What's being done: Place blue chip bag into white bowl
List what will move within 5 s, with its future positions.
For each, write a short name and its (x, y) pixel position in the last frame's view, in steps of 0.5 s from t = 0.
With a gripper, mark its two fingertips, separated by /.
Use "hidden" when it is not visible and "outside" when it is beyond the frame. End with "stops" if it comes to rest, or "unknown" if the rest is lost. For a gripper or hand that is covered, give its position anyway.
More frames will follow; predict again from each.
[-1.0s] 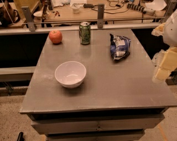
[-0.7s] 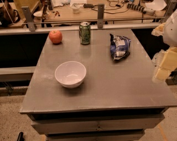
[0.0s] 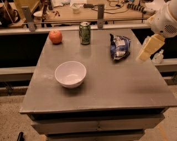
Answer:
blue chip bag: (120, 47) (120, 47) (120, 47) (120, 47) (120, 47) (120, 47) (118, 46) (119, 36) (117, 25) (102, 20) (82, 19)
robot gripper: (139, 61)/(142, 47) (134, 62)/(137, 48) (128, 62)/(132, 48) (123, 62)/(126, 48) (120, 60)/(123, 47) (118, 57)/(120, 46) (118, 55)/(119, 47) (117, 44)/(119, 36) (115, 34)/(118, 25) (103, 30)/(104, 20) (86, 30)/(85, 20)

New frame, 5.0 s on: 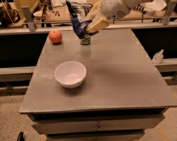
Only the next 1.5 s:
blue chip bag: (82, 19) (70, 33) (64, 47) (62, 51)
robot gripper: (86, 30)/(85, 20) (77, 43)/(75, 31) (72, 58)/(70, 45) (71, 61)/(68, 49)

